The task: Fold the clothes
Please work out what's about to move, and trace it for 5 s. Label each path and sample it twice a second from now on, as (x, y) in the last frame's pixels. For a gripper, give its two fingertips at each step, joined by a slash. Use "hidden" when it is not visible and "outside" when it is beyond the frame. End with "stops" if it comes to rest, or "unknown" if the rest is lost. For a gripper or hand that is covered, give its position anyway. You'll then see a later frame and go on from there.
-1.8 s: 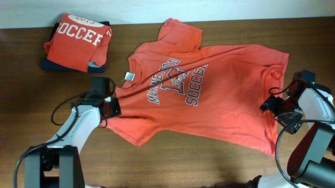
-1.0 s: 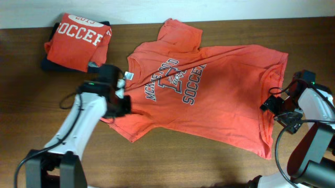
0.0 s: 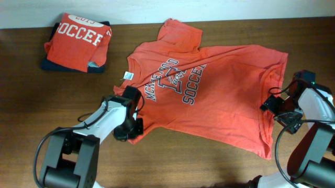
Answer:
orange soccer T-shirt: (200, 88) (199, 89) (199, 89) (199, 89) (199, 89) (199, 89) (199, 89) (199, 89) (194, 88) (191, 87) (190, 87)
robot's left gripper: (134, 139)/(134, 139) (153, 157)/(153, 157) (145, 129)/(147, 129) (104, 110)/(125, 105) (114, 59)/(128, 56) (139, 26)/(151, 25) (142, 44)/(152, 44) (141, 48)/(142, 48) (123, 48)/(124, 48) (111, 36)/(132, 38) (106, 23)/(135, 23)
robot's right gripper: (263, 112)/(283, 129) (263, 112)/(283, 129) (263, 112)/(283, 129) (263, 112)/(283, 129) (266, 101)/(285, 117) (266, 101)/(285, 117) (266, 101)/(285, 117) (266, 101)/(285, 117) (266, 101)/(285, 117) (266, 101)/(285, 117) (269, 89)/(287, 105)

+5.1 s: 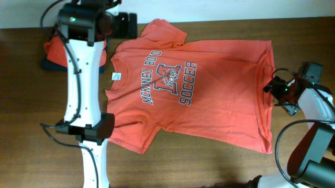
robot's left gripper: (102, 30)/(132, 30) (96, 41)/(129, 41) (98, 85)/(128, 82) (109, 103)/(135, 100) (107, 103)/(132, 99) (92, 107)/(117, 100) (99, 139)/(123, 131) (105, 136)/(122, 131) (106, 139)/(120, 136) (99, 135)/(118, 130) (113, 141)/(113, 141)
robot's right gripper: (265, 88)/(282, 104) (261, 101)/(281, 118) (265, 126)/(289, 145) (258, 136)/(277, 156) (259, 138)/(274, 154) (265, 142)/(267, 144) stops

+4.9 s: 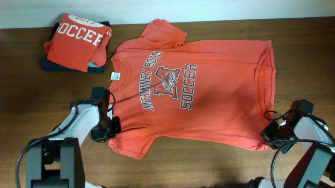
orange soccer T-shirt: (189, 89) (189, 92) (187, 88) (187, 78) (187, 72) stops
robot's left gripper: (112, 138)/(113, 138) (113, 145)/(114, 145) (111, 133)/(111, 133) (110, 107)/(111, 107) (111, 85)/(111, 84) (113, 78)/(113, 78) (111, 76)/(119, 73) (102, 67)/(120, 62) (109, 80)/(109, 80) (111, 85)/(111, 85) (111, 84)/(111, 84)
robot's right gripper: (265, 142)/(266, 143) (264, 144)/(264, 144) (274, 123)/(274, 123) (276, 110)/(276, 110) (273, 96)/(273, 96) (271, 91)/(271, 91) (262, 83)/(265, 85) (258, 73)/(276, 79) (262, 87)/(262, 88) (257, 95)/(257, 95) (257, 95)/(257, 95)

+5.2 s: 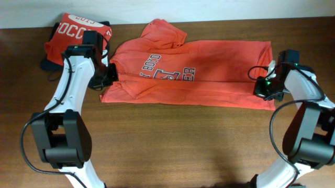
robot's left gripper: (110, 84)/(111, 84) (110, 84)/(111, 84) (110, 83)/(111, 83) (109, 83)/(112, 82) (113, 82)/(113, 82) (114, 82)/(116, 82) (115, 82)/(115, 82) (115, 82)/(115, 82) (115, 80)/(115, 80) (116, 81)/(116, 81) (138, 80)/(138, 80)
robot's right gripper: (257, 94)/(257, 95) (255, 95)/(255, 95) (259, 79)/(259, 79) (260, 73)/(261, 73) (239, 90)/(239, 90) (220, 93)/(220, 93) (218, 91)/(218, 91) (217, 87)/(217, 87) (224, 99)/(224, 99) (235, 103)/(235, 103) (261, 87)/(261, 87)

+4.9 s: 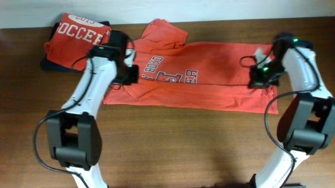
robot's left gripper: (132, 81)/(132, 81) (142, 76)/(145, 77) (144, 82)/(144, 82) (141, 87)/(141, 87) (142, 90)/(147, 94) (149, 94)/(155, 98) (149, 92)/(154, 96) (151, 89)/(151, 89) (151, 63)/(152, 65) (152, 60)/(152, 60) (134, 62)/(134, 62)
robot's right gripper: (252, 86)/(252, 86) (280, 92)/(289, 96) (253, 83)/(256, 84) (207, 87)/(210, 85) (214, 87)/(219, 85) (217, 86)/(222, 84) (217, 86)/(222, 84) (217, 86)/(222, 84) (217, 86)/(222, 84) (213, 84)/(214, 84) (192, 79)/(192, 79)

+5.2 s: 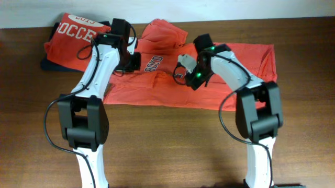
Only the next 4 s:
robot's left gripper: (134, 69)/(134, 69) (136, 77)/(136, 77) (137, 81)/(137, 81) stops
robot's right gripper: (187, 85)/(187, 85) (186, 85)/(186, 85) (187, 80)/(187, 80) (193, 69)/(193, 69) (216, 84)/(216, 84) (219, 89)/(219, 89) (225, 75)/(226, 75) (241, 87)/(241, 87) (240, 89)/(241, 89)

